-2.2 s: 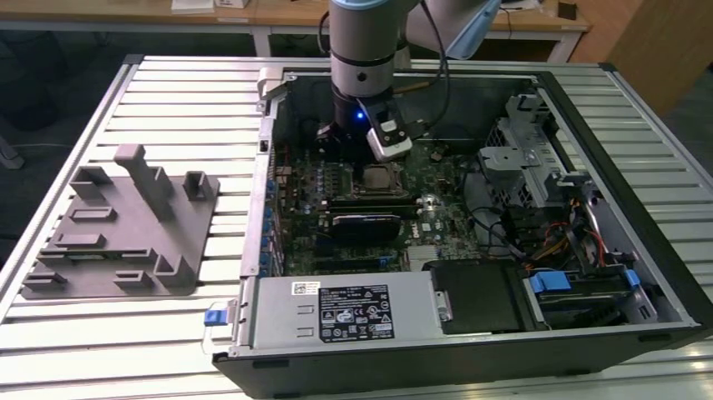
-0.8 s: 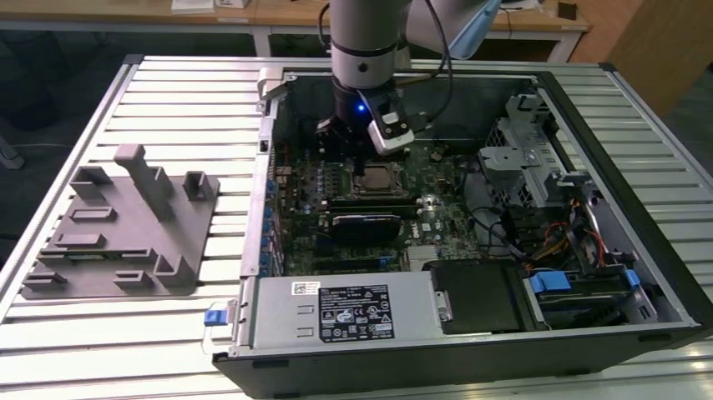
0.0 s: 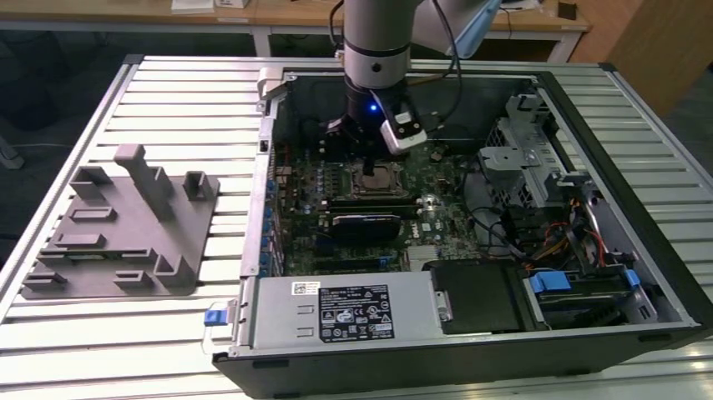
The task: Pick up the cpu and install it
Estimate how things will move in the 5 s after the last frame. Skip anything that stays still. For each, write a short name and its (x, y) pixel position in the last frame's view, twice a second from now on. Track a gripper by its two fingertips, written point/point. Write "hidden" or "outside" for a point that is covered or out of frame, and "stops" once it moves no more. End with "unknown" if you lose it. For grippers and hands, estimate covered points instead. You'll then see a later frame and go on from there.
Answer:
gripper: (367, 172)/(367, 172) (374, 172)/(373, 172) (378, 172)/(378, 172) (378, 171)/(378, 171) (379, 167)/(379, 167) (379, 165)/(379, 165) (379, 165)/(379, 165) (379, 164)/(379, 164) stops

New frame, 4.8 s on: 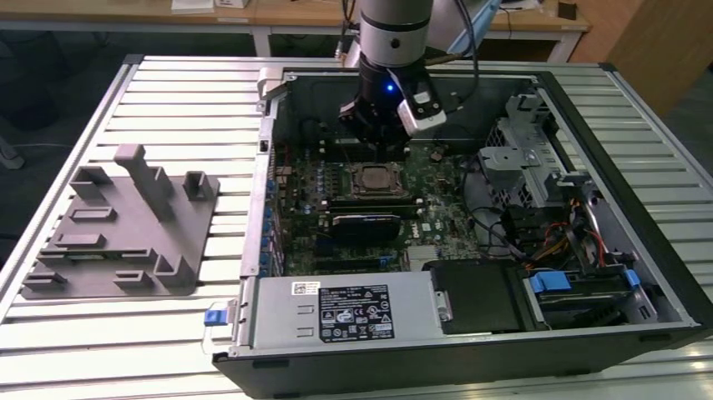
gripper: (380, 159)/(380, 159) (380, 159)/(380, 159) (377, 159)/(377, 159) (371, 159)/(371, 159) (367, 159)/(367, 159) (364, 159)/(363, 159) (360, 159)/(359, 159) (354, 159)/(354, 159) (348, 159)/(347, 159) (341, 159)/(341, 159) (338, 159)/(337, 159)

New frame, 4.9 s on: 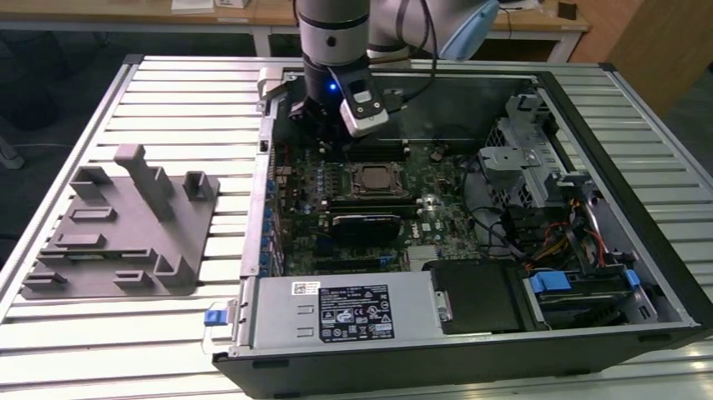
metal CPU socket lever: (344, 152) (344, 152) (344, 152) (344, 152) (344, 152) (344, 152) (344, 152) (344, 152) (346, 151) (351, 149) (365, 153)
gripper: (338, 159)/(338, 159) (335, 157)/(335, 157) (333, 153)/(333, 153) (332, 149)/(332, 149) (330, 146)/(330, 146) (329, 142)/(329, 142) (329, 139)/(328, 139) (329, 139)/(328, 139) (334, 139)/(334, 139) (343, 139)/(342, 139) (353, 140)/(352, 140)

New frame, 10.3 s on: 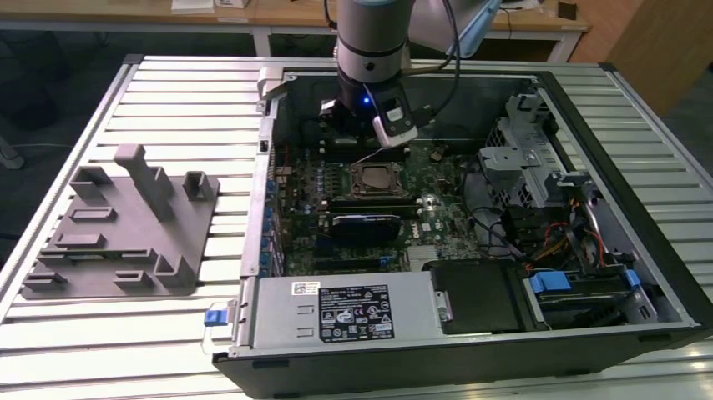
gripper: (361, 147)/(361, 147) (361, 147)/(361, 147) (361, 149)/(361, 149) (361, 150)/(361, 149) (362, 150)/(362, 150) (365, 151)/(364, 151) (368, 151)/(368, 151) (370, 151)/(370, 151) (373, 151)/(373, 151) stops

